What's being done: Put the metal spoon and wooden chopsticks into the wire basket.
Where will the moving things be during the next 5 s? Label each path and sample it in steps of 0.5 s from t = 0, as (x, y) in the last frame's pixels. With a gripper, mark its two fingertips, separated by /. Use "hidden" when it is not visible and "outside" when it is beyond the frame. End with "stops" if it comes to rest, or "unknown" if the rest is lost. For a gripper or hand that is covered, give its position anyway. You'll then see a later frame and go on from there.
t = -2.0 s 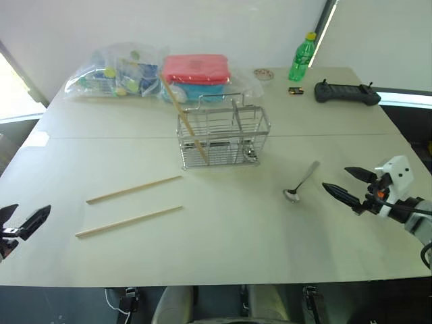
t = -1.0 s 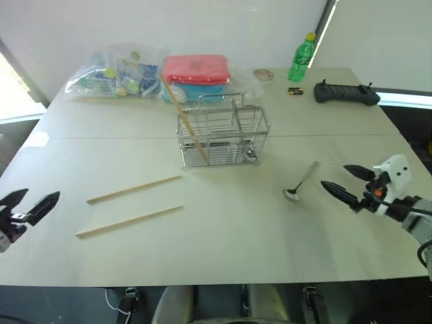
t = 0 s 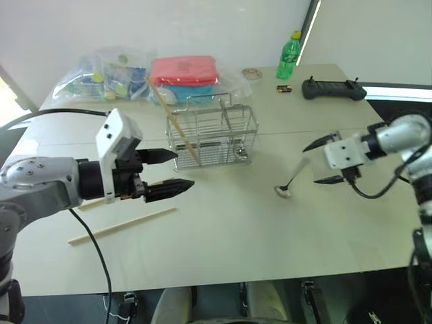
metal spoon: (299, 184) (299, 184) (299, 184) (297, 183) (283, 164) (264, 85) (223, 66) (232, 118) (244, 120) (244, 121) (249, 122)
left gripper: (178, 155)/(195, 182) (175, 149)/(194, 176) (173, 143)/(194, 169) (172, 136)/(194, 161) (171, 132)/(194, 158) (167, 124)/(190, 151) (165, 122)/(187, 148) (163, 119)/(186, 146) (159, 122)/(180, 148) (131, 146)/(143, 170) (151, 161)/(155, 181)
right gripper: (302, 151)/(313, 182) (283, 171)/(306, 195) (277, 172)/(300, 194) (284, 178)/(296, 187) (280, 163)/(284, 166) (262, 87)/(261, 91) (220, 67)/(219, 72) (238, 92)/(231, 101) (269, 73)/(251, 99) (289, 131)/(289, 171) (284, 160)/(284, 200)

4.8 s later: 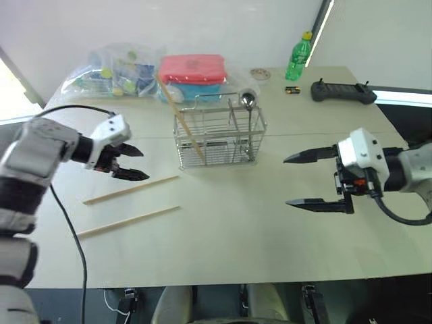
wooden chopstick: (133, 190) (133, 190) (125, 192) (111, 192) (142, 134) (172, 75) (182, 93) (180, 105) (178, 118) stops
left gripper: (144, 155)/(150, 177) (162, 169)/(163, 188) (155, 177)/(157, 188) (144, 180)/(147, 184) (158, 105)/(161, 109) (171, 31)/(174, 34) (182, 52)/(185, 55) (178, 55)/(190, 59) (166, 62)/(190, 70) (161, 142)/(173, 162) (162, 192)/(164, 220)
right gripper: (283, 161)/(286, 202) (286, 157)/(281, 197) (284, 150)/(277, 189) (281, 142)/(274, 182) (282, 142)/(275, 180) (283, 142)/(275, 179) (287, 142)/(277, 178) (288, 140)/(278, 176) (285, 140)/(276, 174) (282, 145)/(271, 179) (280, 151)/(269, 185)

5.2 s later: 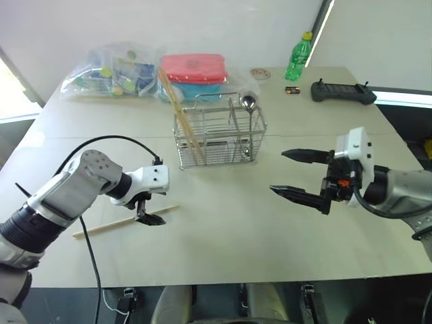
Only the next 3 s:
wooden chopstick: (128, 221) (128, 221) (124, 183) (122, 117) (120, 51) (163, 68) (192, 110)
left gripper: (166, 194)/(166, 223) (169, 198)/(168, 220) outside outside outside outside (179, 31)/(202, 37)
right gripper: (281, 153)/(269, 187) (282, 162)/(272, 198) (282, 161)/(274, 196) (283, 156)/(274, 191) (283, 151)/(275, 187) (284, 149)/(275, 184) (286, 150)/(276, 183)

